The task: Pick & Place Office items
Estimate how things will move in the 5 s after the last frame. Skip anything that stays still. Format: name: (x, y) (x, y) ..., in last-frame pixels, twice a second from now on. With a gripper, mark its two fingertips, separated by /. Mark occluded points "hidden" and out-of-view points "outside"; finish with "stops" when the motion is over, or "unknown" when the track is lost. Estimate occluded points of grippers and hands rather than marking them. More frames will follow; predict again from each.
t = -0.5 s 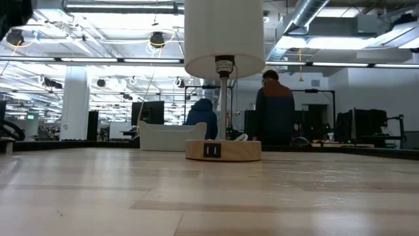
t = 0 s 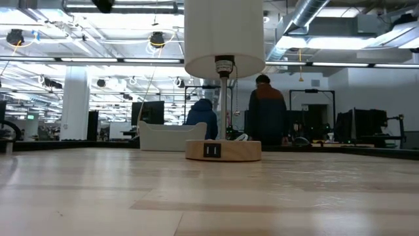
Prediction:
robot's left gripper: outside outside (92, 31)/(80, 19) (101, 58)/(91, 49) (102, 81)/(93, 73) (102, 88)/(92, 81) (103, 86)/(93, 79) stops
robot's right gripper: outside outside outside outside outside outside outside outside (341, 39)/(332, 44) (339, 56)/(332, 59) (339, 58)/(332, 61)

